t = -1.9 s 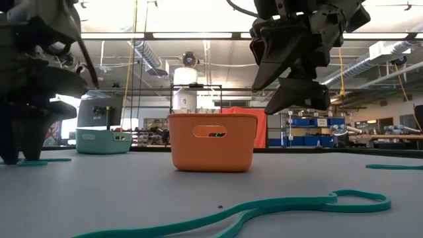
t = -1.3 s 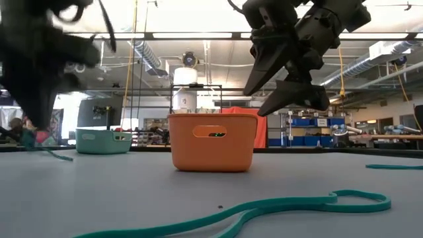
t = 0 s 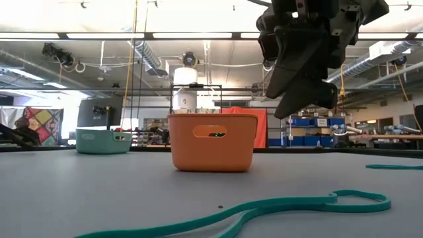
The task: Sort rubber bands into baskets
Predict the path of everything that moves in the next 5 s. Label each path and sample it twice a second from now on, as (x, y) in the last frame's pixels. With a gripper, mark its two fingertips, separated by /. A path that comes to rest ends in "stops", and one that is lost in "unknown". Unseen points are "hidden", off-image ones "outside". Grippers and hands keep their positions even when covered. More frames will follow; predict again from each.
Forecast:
robot's left gripper: outside outside (21, 69)/(7, 55) (95, 101)/(91, 93) (112, 99)/(110, 93) (173, 110)/(175, 106) (196, 149)/(199, 149) (199, 157)/(199, 157) (205, 121)/(205, 121) (173, 62)/(173, 62) (60, 29)/(60, 29)
robot's right gripper: (270, 98)/(277, 117) (267, 98)/(275, 117) (234, 114)/(243, 124) (210, 136)/(219, 138) (217, 149)/(221, 149) (237, 131)/(239, 132) (262, 81)/(265, 84) (283, 76)/(286, 79) (291, 96)/(293, 98) (314, 127)/(315, 128) (306, 122)/(307, 125)

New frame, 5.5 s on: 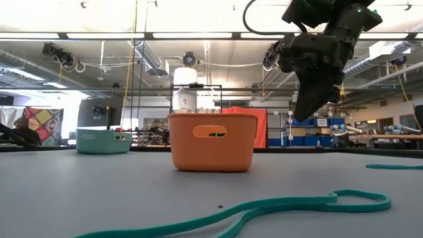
teal rubber band: (399, 167) (399, 167) (399, 167) (399, 167) (398, 165) (358, 130) (297, 17) (272, 25) (276, 23) hidden hidden
robot's right gripper: (296, 118)/(298, 121) (297, 118)/(300, 121) (324, 127)/(328, 132) (407, 164)/(403, 166) (409, 175)/(409, 175) (329, 70)/(329, 70) outside outside outside outside/(265, 1) (343, 84)/(346, 97)

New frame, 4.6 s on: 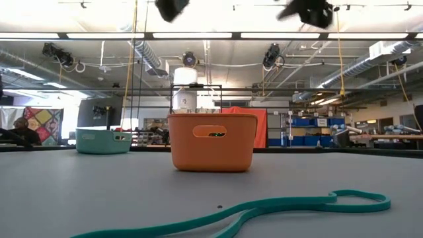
teal rubber band: hidden hidden hidden hidden hidden hidden hidden (274, 38) (260, 32) (242, 24) hidden
teal rubber band: (246, 216) (246, 216) (246, 216) (246, 216) (246, 216) (229, 214) (238, 214) (245, 215) stops
robot's left gripper: outside outside outside outside outside outside (2, 13)/outside (169, 14)/outside (241, 18)/outside (259, 11)/outside (217, 9)/(217, 9)
robot's right gripper: (273, 1)/(276, 18) (367, 105)/(368, 115) outside outside outside outside outside outside outside outside outside/(243, 1)

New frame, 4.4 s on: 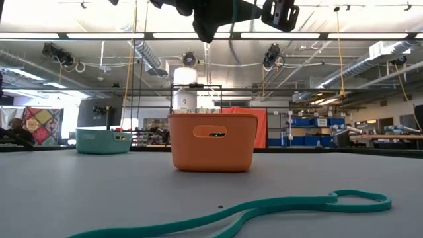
teal rubber band: (245, 215) (245, 215) (245, 215) (245, 215) (245, 215) (245, 215) (245, 215) (240, 210) (251, 199) (223, 79) (193, 47)
robot's left gripper: (260, 13)/outside (231, 17)/(231, 16) outside outside outside outside outside outside outside outside outside
robot's right gripper: outside outside (281, 64)/(286, 79) (328, 174)/(324, 173) (314, 161)/(309, 162) (339, 160)/(325, 162) (326, 150)/(306, 154) (365, 201)/(310, 189) (326, 190)/(322, 189) outside outside

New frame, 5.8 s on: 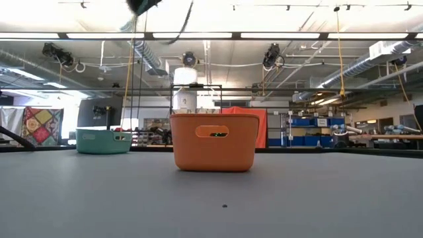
robot's left gripper: outside outside outside outside (21, 12)/outside outside (101, 48)/(97, 41) (113, 69)/(112, 66) (103, 66)/(103, 66) (97, 78)/(97, 78) (99, 75)/(99, 75)
robot's right gripper: outside outside/(210, 4) (221, 13)/(222, 15) (243, 26)/(243, 30) (265, 13)/(265, 13) outside (315, 9)/(315, 9) (309, 38)/(309, 39) (316, 43)/(316, 43) (316, 53)/(316, 53) (316, 52)/(316, 52)

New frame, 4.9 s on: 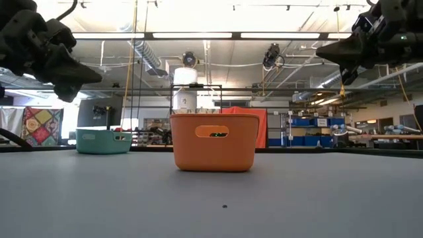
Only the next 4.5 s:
robot's left gripper: (99, 78)/(99, 78) (102, 65)/(102, 65) (100, 60)/(100, 60) (99, 52)/(98, 52) (102, 57)/(102, 57) stops
robot's right gripper: (316, 53)/(316, 53) (317, 58)/(317, 58) (319, 59)/(319, 59) (328, 56)/(328, 56) (326, 61)/(325, 63) stops

